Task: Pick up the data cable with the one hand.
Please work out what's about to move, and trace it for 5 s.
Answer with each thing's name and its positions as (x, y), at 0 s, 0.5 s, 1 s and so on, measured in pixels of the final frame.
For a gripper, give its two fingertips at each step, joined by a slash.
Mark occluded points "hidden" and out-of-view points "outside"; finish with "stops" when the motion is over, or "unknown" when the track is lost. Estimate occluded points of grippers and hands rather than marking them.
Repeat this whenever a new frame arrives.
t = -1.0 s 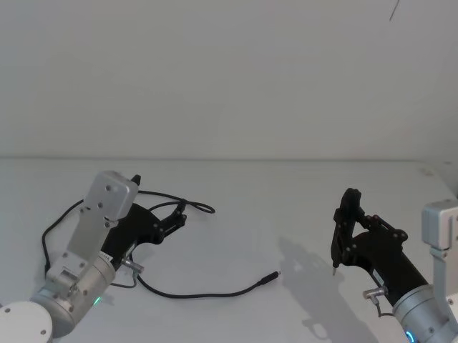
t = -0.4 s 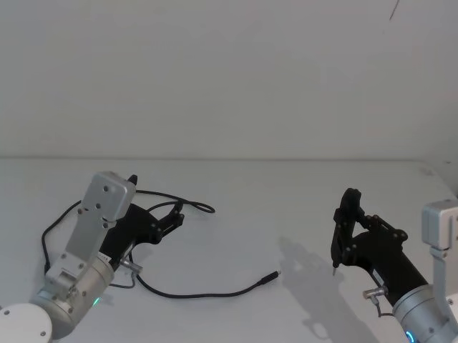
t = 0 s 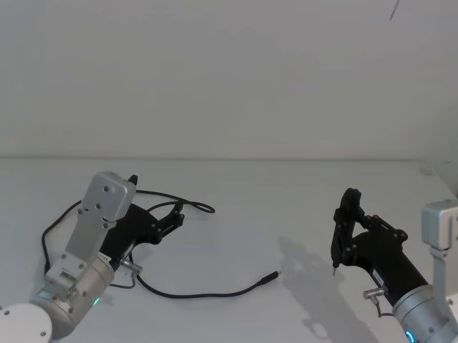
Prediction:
black test pen: (344, 226) (344, 226) (344, 226) (344, 226) (344, 226) (344, 226) (344, 223) (344, 222) (344, 222) (344, 225) (348, 213)
robot's left gripper: (138, 174)/(183, 199) (152, 176)/(195, 204) (176, 187)/(212, 222) (200, 215)/(226, 255) (205, 234)/(226, 272) (206, 246)/(224, 284) (201, 257)/(217, 296) (201, 262)/(217, 300) (205, 269)/(214, 293) (206, 278)/(209, 284) (208, 278)/(209, 280)

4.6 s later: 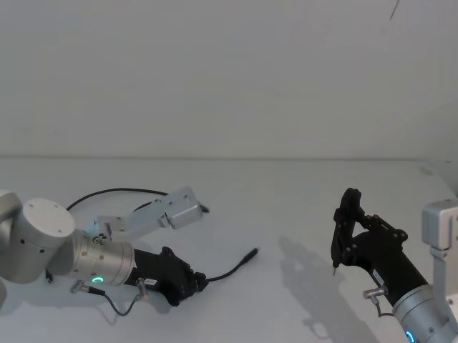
black data cable: (147, 233) (151, 230) (154, 227) (157, 225) (160, 223) stops
black test pen: (344, 226) (349, 210) (350, 193) (347, 174) (343, 159) (330, 159) (323, 159) (320, 160) (317, 161) (317, 159) (318, 155)
robot's left gripper: (206, 279)/(208, 283) (211, 275)/(212, 278) (227, 258)/(228, 261) (233, 251)/(234, 254) (235, 249)/(236, 251) stops
robot's right gripper: (340, 209)/(354, 205) (345, 196)/(358, 194) (351, 170)/(363, 168) (352, 149)/(364, 147) (344, 137)/(355, 135) (330, 138)/(340, 136) (322, 138)/(333, 136) (319, 139)/(330, 136) stops

